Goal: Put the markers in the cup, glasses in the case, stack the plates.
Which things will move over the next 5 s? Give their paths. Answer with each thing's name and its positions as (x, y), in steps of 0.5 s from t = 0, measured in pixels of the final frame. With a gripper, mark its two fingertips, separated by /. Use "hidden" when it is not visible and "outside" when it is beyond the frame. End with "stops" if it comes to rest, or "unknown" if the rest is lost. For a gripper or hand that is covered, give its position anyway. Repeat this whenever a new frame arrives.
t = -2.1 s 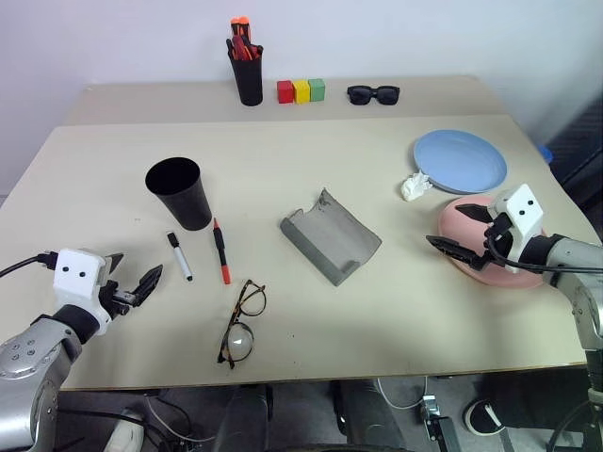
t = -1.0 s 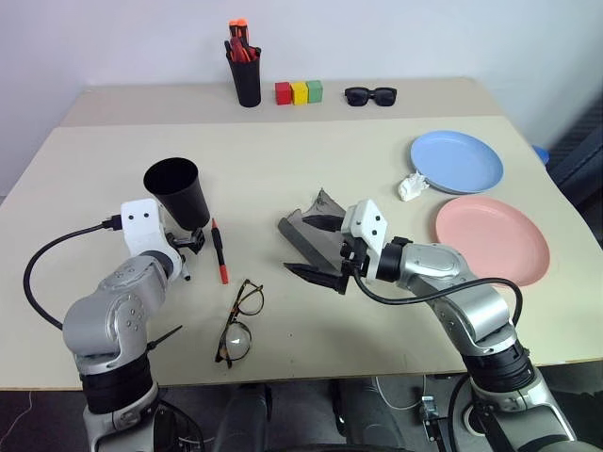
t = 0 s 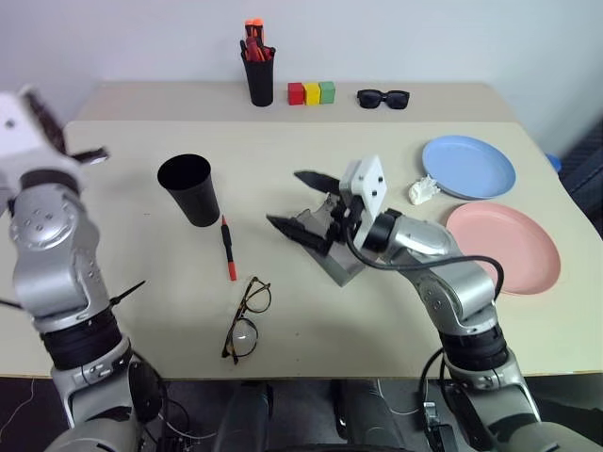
white marker with black cap: (47, 122) (170, 129) hidden (194, 192) stops
red and black pen: (220, 251) (220, 251) (220, 251) (220, 251) (223, 249) (226, 245) (214, 216) (137, 89) (164, 125) hidden (181, 183)
left gripper: (24, 90)/(32, 89) (164, 105)/(171, 103) (142, 122)/(173, 123) (193, 137)/(236, 154) (211, 186)/(248, 203) (221, 210)/(242, 219) (213, 205)/(221, 207) (135, 85)/(143, 87) (160, 117)/(168, 118) (143, 125)/(179, 125) (258, 171)/(273, 201)
right gripper: (267, 217)/(294, 173) (270, 192)/(302, 157) (270, 195)/(301, 159) (282, 196)/(312, 159) (295, 214)/(321, 174) (301, 237)/(320, 193) (300, 245)/(317, 200) (274, 192)/(304, 155) (259, 194)/(290, 155) (259, 197)/(289, 158) (312, 234)/(334, 192)

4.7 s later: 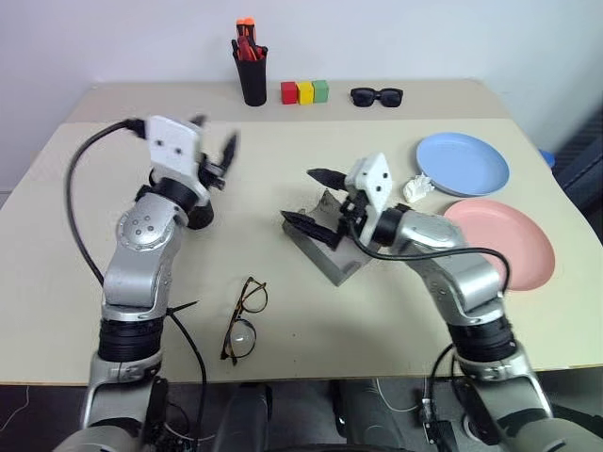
gray glasses case: (330, 238) (330, 238) (326, 235) (310, 239) (294, 242) stops
tortoiseshell eyeglasses: (241, 322) (241, 322) (241, 322) (241, 322) (241, 322) (241, 322) (237, 321) (231, 320) (225, 319) stops
left gripper: (205, 116)/(236, 131) (293, 207)/(298, 248) (305, 239)/(303, 257) (300, 228)/(301, 248) (295, 217)/(299, 239) (217, 268)/(228, 289) (186, 293)/(199, 313) (185, 289)/(198, 309) (183, 286)/(196, 306) (177, 290)/(191, 309) (177, 294)/(191, 313)
right gripper: (281, 211)/(307, 171) (333, 249)/(351, 205) (335, 260)/(357, 218) (323, 270)/(339, 223) (310, 280)/(321, 229) (278, 310)/(260, 264) (262, 319)/(233, 280) (255, 316)/(226, 280) (245, 315)/(216, 280) (226, 312)/(205, 289) (218, 300)/(214, 296)

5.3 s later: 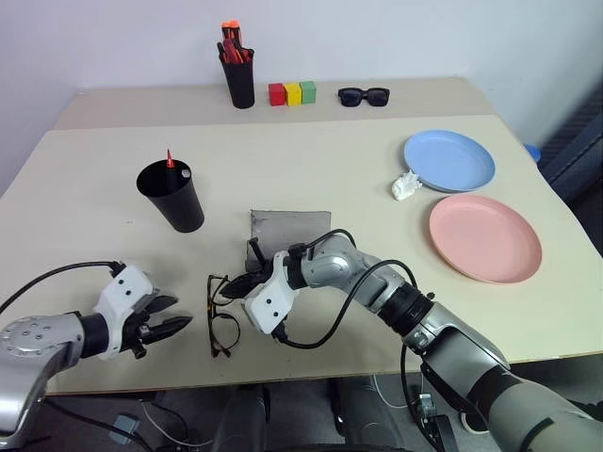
tortoiseshell eyeglasses: (222, 316) (240, 313) (251, 313) (250, 314) (249, 314) (252, 302) (273, 252) (297, 226) (296, 220) (289, 225) (296, 246)
left gripper: (179, 299)/(193, 317) (205, 293)/(219, 312) (199, 293)/(213, 311) (184, 294)/(199, 311) (185, 293)/(200, 310) (185, 292)/(201, 309) (188, 289)/(204, 306) (198, 285)/(214, 301) (208, 284)/(223, 301) (215, 284)/(230, 301) (217, 280)/(230, 296)
right gripper: (222, 295)/(219, 291) (240, 286)/(236, 283) (248, 297)/(240, 288) (248, 308)/(229, 290) (247, 312)/(231, 298) (246, 296)/(242, 291) (269, 248)/(266, 242) (297, 223)/(295, 216) (296, 219)/(296, 212) (289, 226)/(291, 219) (298, 244)/(300, 236)

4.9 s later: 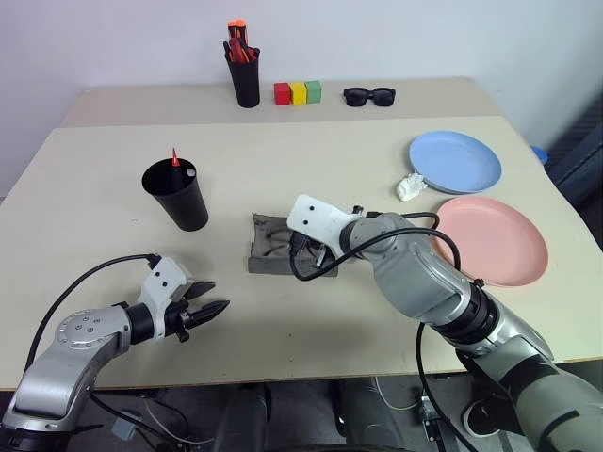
gray glasses case: (294, 246) (298, 245) (298, 245) (297, 248) (291, 269) stops
blue plate: (457, 162) (457, 162) (457, 162) (457, 162) (457, 162) (455, 160) (461, 157) (488, 164) (482, 162) (486, 163) (502, 168)
left gripper: (216, 284)/(230, 301) (222, 264)/(232, 273) (301, 182)/(305, 186) (294, 208)/(298, 213) (288, 246)/(292, 251) (288, 229)/(292, 233) (278, 237)/(281, 241) (278, 243)/(280, 247) (285, 241)/(288, 245) (278, 238)/(281, 242) (280, 238)/(283, 242)
right gripper: (297, 244)/(300, 237) (305, 243)/(301, 230) (340, 261)/(354, 230) (352, 262)/(370, 236) (371, 225)/(388, 204) (424, 193)/(425, 178) (433, 189)/(439, 178) (465, 194)/(466, 180) (448, 192)/(455, 180) (448, 188)/(452, 173) (457, 185)/(465, 169)

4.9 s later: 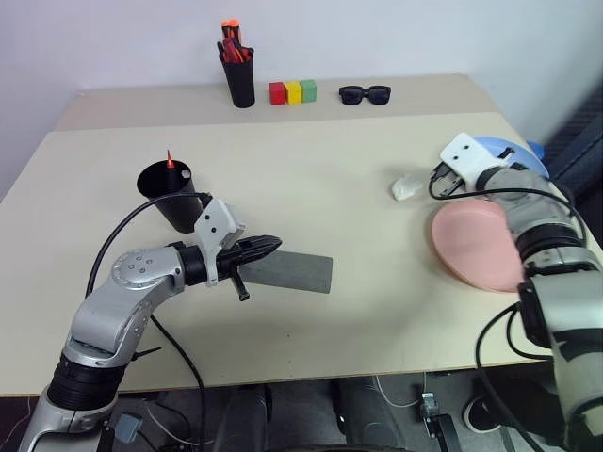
blue plate: (502, 168) (499, 168) (502, 168) (504, 169) (500, 177) (496, 189) (491, 201) (489, 203) (495, 196) (491, 180) (448, 236)
pink plate: (490, 246) (490, 246) (493, 245) (492, 239) (477, 241) (457, 251) (436, 261) (434, 260) (441, 253) (429, 261) (429, 262)
left gripper: (279, 238)/(282, 242) (285, 236)/(288, 240) (283, 240)/(286, 244) (283, 240)/(285, 244) (283, 240)/(286, 244) (283, 241)/(286, 244) (284, 241)/(286, 245) (282, 242)/(285, 246) (280, 243)/(283, 246) (276, 240)/(279, 244) (267, 235)/(269, 238)
right gripper: (452, 183)/(461, 167) (476, 193)/(480, 177) (483, 201)/(481, 182) (477, 206)/(477, 188) (470, 215)/(473, 196) (461, 225)/(471, 206) (452, 236)/(468, 216) (442, 214)/(463, 191) (438, 209)/(444, 188) (450, 205)/(456, 189) (420, 255)/(427, 232)

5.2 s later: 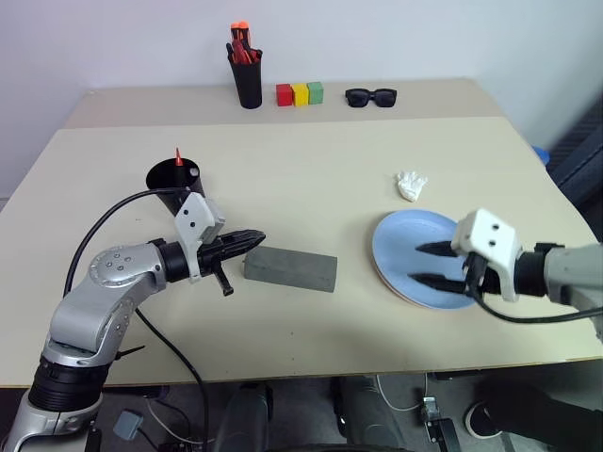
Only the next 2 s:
crumpled white tissue: (410, 185) (410, 185) (410, 185) (449, 224) (454, 275)
left gripper: (263, 233)/(266, 236) (253, 239)/(256, 243) (253, 238)/(256, 242) (250, 241)/(253, 245) (190, 246)/(194, 250)
right gripper: (408, 275)/(416, 249) (402, 193)/(416, 175) (405, 191)/(409, 181) (443, 233)/(450, 223) (429, 224)/(450, 198)

